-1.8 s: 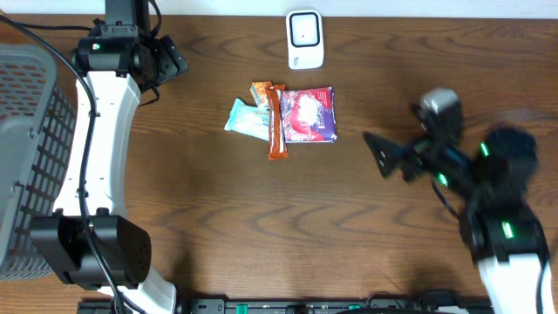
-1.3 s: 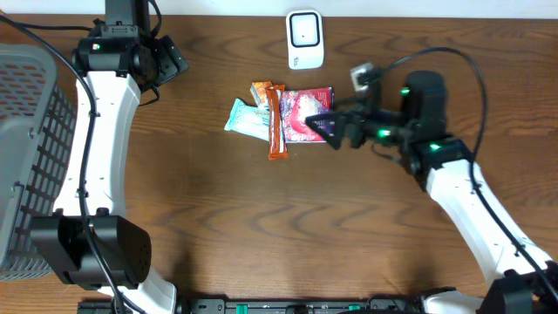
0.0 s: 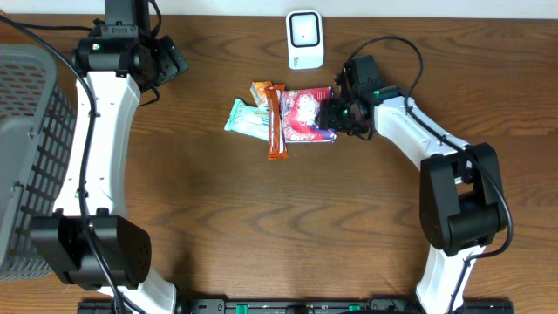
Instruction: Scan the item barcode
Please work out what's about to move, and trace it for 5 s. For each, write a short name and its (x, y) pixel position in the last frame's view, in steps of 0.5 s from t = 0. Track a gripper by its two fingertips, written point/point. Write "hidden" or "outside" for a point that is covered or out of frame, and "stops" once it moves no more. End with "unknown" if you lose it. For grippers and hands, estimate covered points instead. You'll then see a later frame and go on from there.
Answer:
pink and purple packet: (308, 115) (306, 115) (314, 117) (332, 102) (311, 106) (310, 120) (315, 126) (312, 126) (308, 128) (306, 114) (314, 41)
red-orange candy bar: (276, 122) (276, 122) (278, 123) (290, 127) (293, 127) (291, 128) (289, 128) (288, 128) stops
right gripper: (320, 124)/(322, 103) (318, 123)/(320, 106) (325, 122)/(326, 112) (334, 110)/(333, 101) (315, 115)/(313, 105) (314, 129)/(314, 108) (321, 138)/(323, 111) (321, 141)/(323, 119) (317, 143)/(319, 128) (316, 130)/(317, 121) (325, 63)/(326, 54)

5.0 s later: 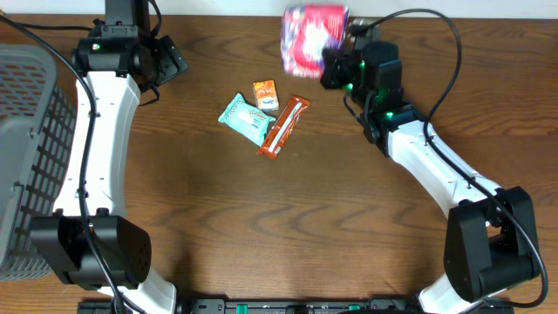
pink and purple packet: (314, 41) (319, 15) (300, 9) (308, 22) (364, 31) (468, 51) (486, 82) (491, 88) stops
right gripper: (325, 63)/(326, 54) (325, 33)/(329, 25) (306, 26)/(311, 17) (311, 39)/(317, 30) (361, 46)/(366, 37) (463, 60)/(467, 49) (478, 74)/(474, 52) (379, 90)/(381, 69) (289, 114)/(293, 94) (260, 136)/(262, 115) (256, 110)/(273, 106)

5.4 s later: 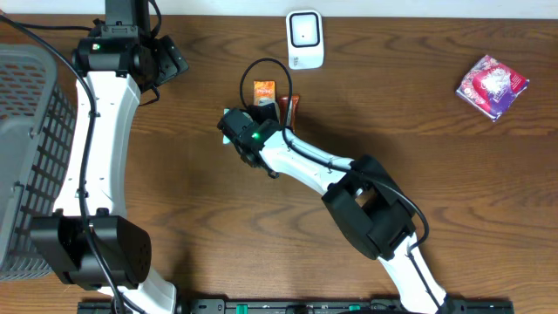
red-orange candy bar: (287, 128) (296, 112) (303, 122) (337, 135) (337, 135) (335, 137) (318, 129) (305, 45) (310, 27) (343, 45) (412, 78)
right gripper: (260, 110)/(276, 106) (291, 119)/(296, 113) (308, 124)/(311, 119) (350, 139)/(349, 132) (339, 136)/(342, 118) (330, 145)/(332, 123) (320, 137)/(321, 126) (308, 59)/(310, 51) (309, 42)/(310, 34) (353, 59)/(354, 49) (451, 88)/(448, 72)

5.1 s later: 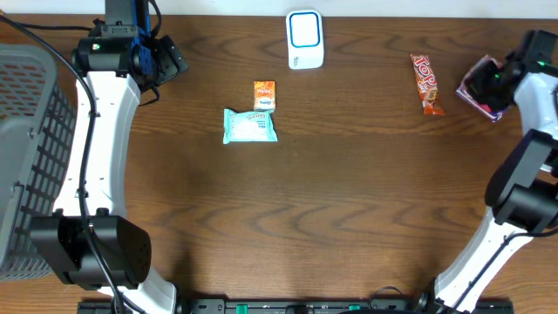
pink and purple packet: (493, 87) (493, 87) (493, 87) (502, 88) (524, 88) (535, 87) stops
red-orange candy bar: (426, 85) (426, 85) (426, 85) hidden hidden hidden (500, 106) stops
teal wipes pack: (249, 126) (249, 126) (249, 126) (249, 126) (249, 126) (249, 126) (249, 126) (249, 126) (256, 127) (271, 132) hidden
right gripper: (471, 93)/(467, 77) (432, 79)/(431, 69) (391, 93)/(395, 68) (410, 98)/(416, 74) (441, 100)/(449, 76) (414, 104)/(419, 81) (310, 121)/(304, 101) (265, 132)/(260, 116) (264, 137)/(262, 125) (282, 138)/(281, 127) (333, 101)/(340, 94)

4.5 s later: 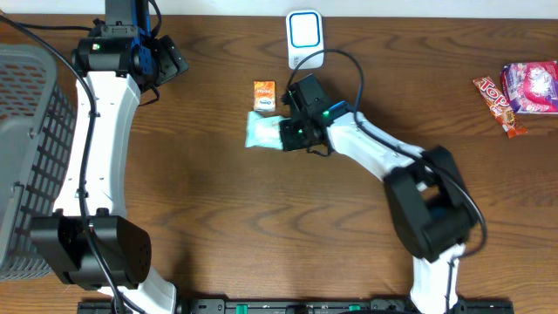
teal wipes pack: (271, 132) hidden (336, 109) (330, 119) (324, 128) (321, 138) (330, 147) (336, 151) (338, 152) (340, 154) (318, 139)
right gripper: (282, 138)/(281, 127) (333, 101)/(340, 94) (330, 111)/(337, 104) (318, 116)/(329, 113) (306, 122)/(321, 121) (296, 129)/(315, 130) (299, 140)/(318, 140) (303, 135)/(325, 135) (310, 144)/(332, 144) (318, 156)/(339, 157) (310, 141)/(319, 139)

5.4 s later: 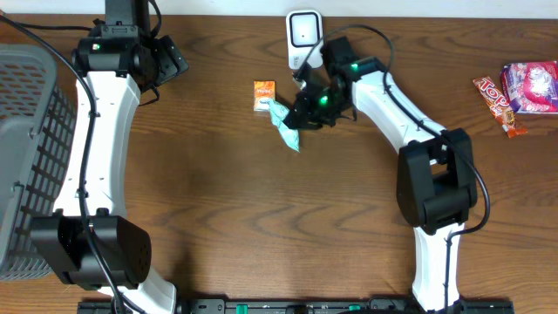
teal wipes pack: (284, 125) (308, 144) (309, 144) (310, 145) (312, 121) (314, 62) (318, 21) (379, 45) (500, 99) (521, 160) hidden
right gripper: (287, 125)/(289, 118) (311, 147)/(313, 140) (309, 146)/(311, 137) (306, 145)/(309, 134) (306, 123)/(309, 111) (309, 70)/(311, 59) (314, 32)/(315, 22) (376, 49)/(375, 40) (497, 84)/(494, 74) (514, 99)/(509, 82) (405, 56)/(400, 42)

